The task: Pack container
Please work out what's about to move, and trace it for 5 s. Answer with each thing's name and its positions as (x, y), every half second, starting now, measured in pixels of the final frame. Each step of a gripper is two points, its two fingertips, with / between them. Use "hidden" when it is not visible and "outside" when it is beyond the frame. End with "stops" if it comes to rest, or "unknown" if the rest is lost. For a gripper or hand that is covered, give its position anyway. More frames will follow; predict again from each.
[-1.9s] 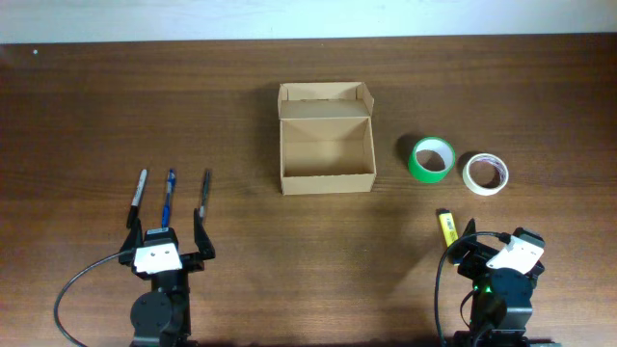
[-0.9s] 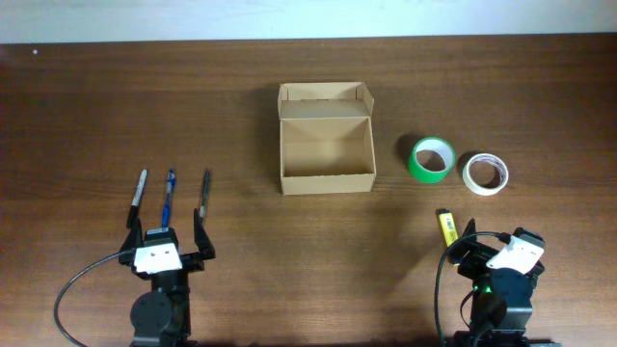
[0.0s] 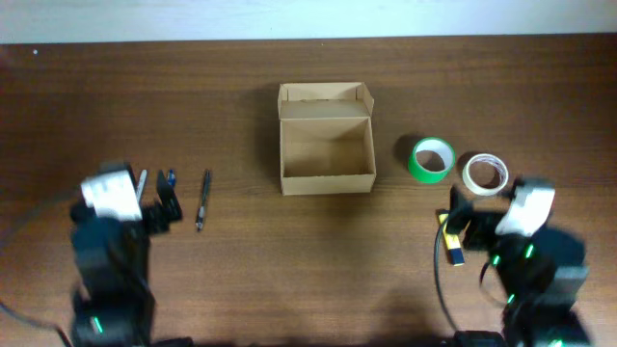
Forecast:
green tape roll: (431, 160) (431, 160) (431, 160) (431, 160) (431, 156) (433, 135) (342, 122) (315, 137) (312, 149) (307, 151) (303, 154)
robot's left gripper: (100, 184)/(159, 172) (73, 107)/(125, 95) (98, 124)/(142, 112) stops
robot's right gripper: (456, 187)/(510, 189) (452, 111)/(503, 115) (427, 141)/(462, 150) (439, 151)/(470, 160) (447, 166)/(451, 167) (451, 141)/(451, 141) (342, 89)/(342, 89) (326, 125)/(327, 124) (315, 139)/(316, 138) (315, 138)/(316, 137) (317, 132)/(326, 122)

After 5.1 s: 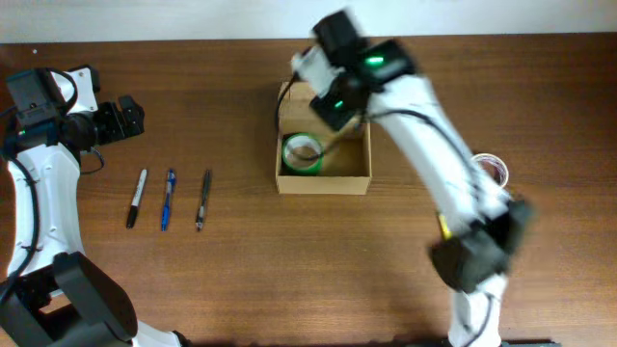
white masking tape roll: (485, 174) (485, 174) (485, 174) (484, 176) (482, 174) (388, 108) (321, 137) (304, 145) (302, 142) (302, 140) (307, 142)
robot's right gripper: (324, 113)/(337, 99) (534, 78)/(564, 84) (503, 165)/(523, 174) (492, 188)/(502, 193) (496, 192)/(497, 192) (431, 63)/(432, 63) (319, 119)/(319, 119) (313, 130)/(314, 129) (311, 127)/(311, 127) (311, 124)/(312, 124) (318, 128)/(318, 127)

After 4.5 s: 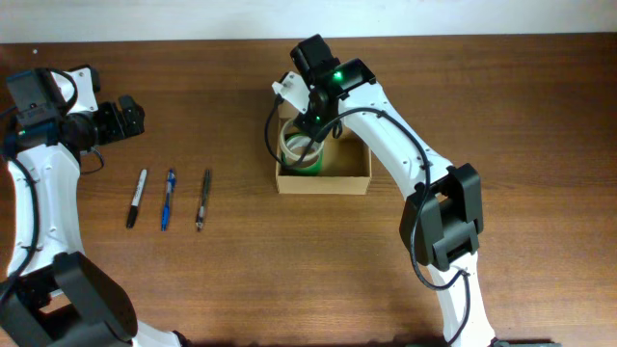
yellow highlighter: hidden hidden hidden (450, 237) (450, 237) (450, 237) (450, 237) (450, 237) (450, 237) (451, 234) (454, 213)
robot's right gripper: (311, 124)/(312, 124) (318, 128)/(318, 127) (315, 122)/(330, 105) (499, 51)/(539, 47) (471, 192)/(507, 196) (448, 223)/(479, 220) (441, 233)/(468, 230) (435, 227)/(458, 224) (436, 228)/(457, 227) (444, 231)/(457, 231) (447, 215)/(457, 215)

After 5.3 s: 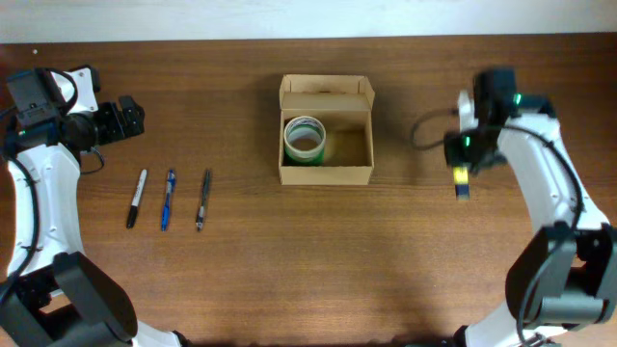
yellow highlighter: (460, 171) (403, 160) (346, 150) hidden hidden hidden hidden hidden hidden hidden hidden
robot's left gripper: (99, 125)/(143, 112) (99, 125)/(143, 112) (99, 125)/(143, 112) (99, 125)/(143, 112) (99, 125)/(143, 112) (99, 125)/(143, 112) (99, 125)/(143, 112) (115, 163)/(160, 151) (114, 189)/(153, 184) (126, 197)/(156, 196) (144, 196)/(144, 196)
robot's right gripper: (453, 156)/(460, 155) (347, 103)/(349, 100) (321, 138)/(321, 136) (316, 153)/(316, 151) (317, 168)/(318, 156) (316, 150)/(320, 128) (554, 37)/(606, 36) (522, 98)/(569, 117) (511, 107)/(555, 127) stops

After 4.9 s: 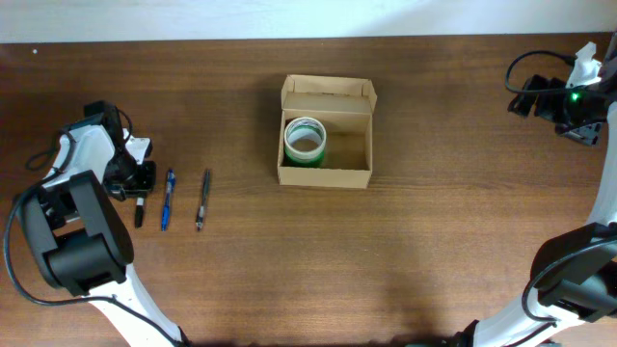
black and white marker: (141, 199) (142, 193) hidden (326, 138) (324, 146) (322, 157) hidden hidden hidden hidden hidden
robot's left gripper: (144, 196)/(145, 196) (141, 178)/(142, 178) (219, 62)/(220, 62) (329, 129)/(329, 130) (325, 156)/(325, 156) (327, 158)/(327, 159) (327, 150)/(330, 165) (275, 74)/(291, 93) (159, 183)/(189, 184) (167, 203)/(194, 202) (161, 204)/(182, 203)

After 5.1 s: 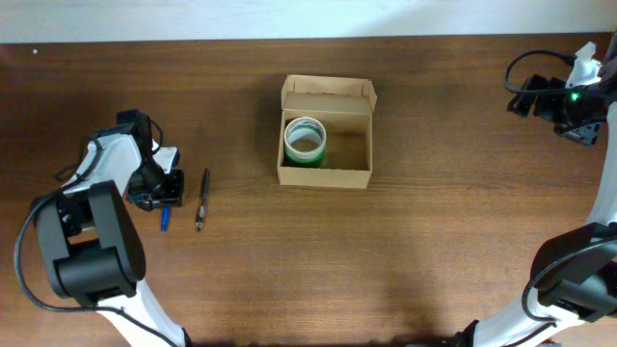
blue pen: (168, 200) (171, 196) hidden hidden (328, 163) (324, 167) (322, 156) (322, 153) (323, 158) (324, 164) (325, 168)
robot's left gripper: (166, 206)/(180, 205) (173, 202)/(173, 202) (182, 75)/(182, 75) (320, 135)/(320, 135) (326, 169)/(326, 169) (322, 171)/(322, 171) (320, 151)/(320, 152) (322, 154)/(322, 155) (320, 161)/(320, 162) (317, 141)/(321, 157) (167, 104)/(194, 115)

